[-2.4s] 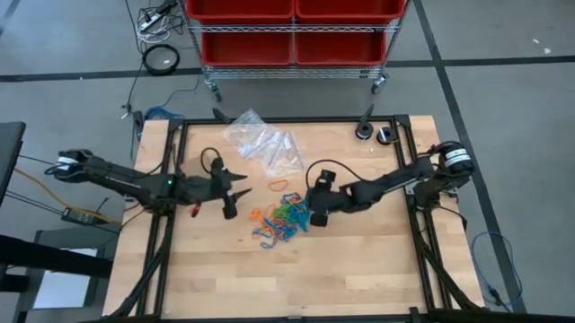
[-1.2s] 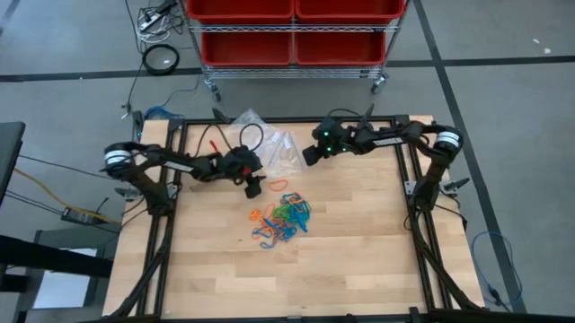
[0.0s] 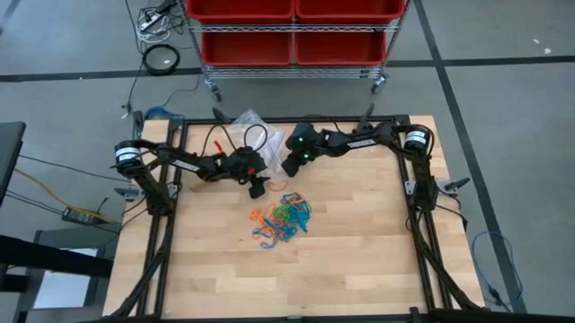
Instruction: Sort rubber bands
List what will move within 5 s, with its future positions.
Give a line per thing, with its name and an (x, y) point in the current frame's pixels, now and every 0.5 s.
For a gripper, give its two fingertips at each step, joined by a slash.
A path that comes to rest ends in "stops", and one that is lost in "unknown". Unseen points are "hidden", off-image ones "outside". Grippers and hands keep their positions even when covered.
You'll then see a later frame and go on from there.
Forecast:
clear zip bag: (283, 159) (279, 165) (273, 172) (272, 179) stops
robot's left gripper: (267, 168)/(270, 178) (269, 158)/(271, 169) (260, 148)/(260, 162) (258, 165)/(255, 179) (261, 171)/(259, 184) (263, 173)/(263, 175) stops
robot's right gripper: (283, 165)/(283, 165) (282, 163)/(282, 163) (283, 172)/(283, 172) (283, 175)/(283, 175) (284, 175)/(284, 175) (284, 175)/(284, 175) (287, 177)/(287, 176) (283, 174)/(283, 169) stops

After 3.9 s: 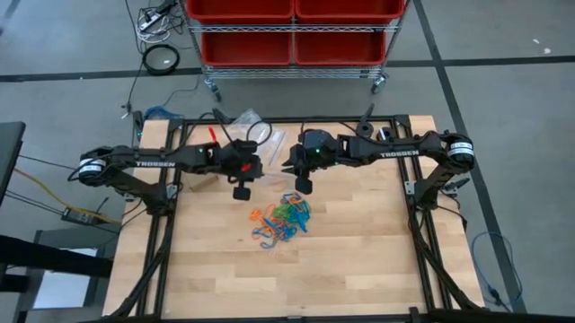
robot's left gripper: (264, 174)/(264, 174) (265, 173)/(265, 173) (265, 173)/(265, 173) (266, 173)/(266, 173) (268, 172)/(268, 172) (271, 170)/(271, 170) (274, 168)/(274, 168) (272, 166)/(272, 173) (273, 168)/(271, 181) (286, 172)/(282, 184) (289, 173)/(285, 184)
robot's right gripper: (283, 171)/(283, 167) (284, 173)/(284, 169) (281, 173)/(282, 169) (285, 175)/(285, 172) (286, 176)/(286, 172) (288, 180)/(288, 177) (289, 178)/(289, 177) stops

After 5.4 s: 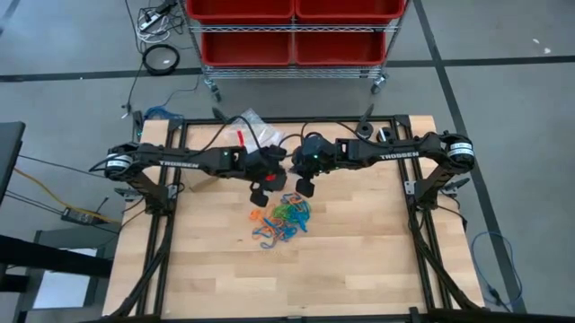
robot's right gripper: (290, 172)/(290, 172) (292, 173)/(292, 173) (290, 173)/(290, 173) (287, 171)/(287, 171) (291, 171)/(291, 171) (291, 171)/(291, 171) (291, 170)/(291, 170) (291, 170)/(291, 170) (290, 170)/(290, 170) (287, 167)/(287, 167) (287, 159)/(287, 159)

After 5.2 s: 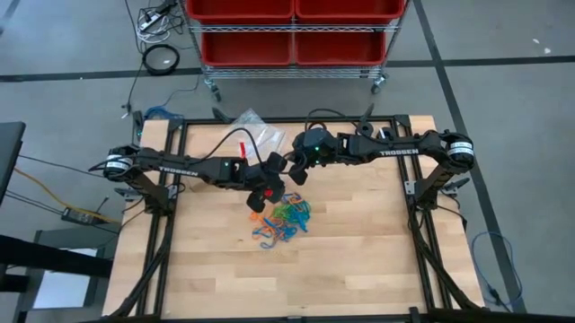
clear zip bag: (277, 168) (278, 166) (277, 161) (275, 157) (275, 156) (275, 156) (276, 155) (279, 156) stops
twisted orange rubber band: (255, 214) (255, 214) (255, 214) (255, 214) (255, 214) (255, 214) (255, 214) (255, 214) (256, 214) (257, 213) (261, 202)
robot's left gripper: (283, 184)/(283, 184) (287, 181)/(287, 182) (284, 181)/(284, 181) (284, 175)/(284, 175) (285, 173)/(283, 181) (284, 164)/(282, 180) (272, 167)/(272, 184) (256, 201)/(255, 216) (252, 210)/(250, 222) (260, 212)/(259, 216) (258, 207)/(258, 207)
robot's right gripper: (287, 158)/(287, 158) (286, 157)/(286, 157) (284, 150)/(284, 150) (279, 148)/(279, 148) (280, 146)/(280, 146) (282, 142)/(282, 142) (283, 141)/(283, 141) (288, 145)/(288, 145) (285, 146)/(285, 146) (285, 149)/(285, 149) (286, 151)/(286, 151)

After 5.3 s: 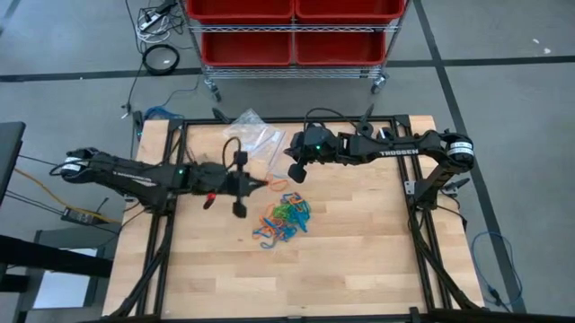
twisted orange rubber band: (269, 179) (281, 168) stops
robot's left gripper: (268, 182)/(268, 183) (282, 170)/(282, 172) (281, 162)/(281, 172) (261, 188)/(259, 199) (261, 203)/(260, 213) (274, 203)/(274, 212) (267, 205)/(267, 206) (264, 194)/(264, 194) (267, 195)/(267, 203) (271, 201)/(271, 203) (270, 182)/(270, 190)

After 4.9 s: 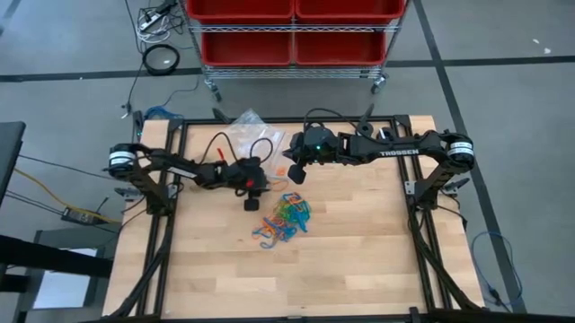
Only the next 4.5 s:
orange rubber band loop: (279, 185) (279, 185) (274, 186) (264, 189) hidden hidden (270, 191) (276, 172) stops
robot's left gripper: (271, 184)/(270, 190) (273, 184)/(273, 196) (274, 193)/(274, 194) (260, 197)/(260, 197) (257, 197)/(257, 197) (264, 206)/(264, 206) (274, 188)/(274, 188) (278, 175)/(278, 175) (276, 166)/(276, 166) (275, 168)/(273, 181)

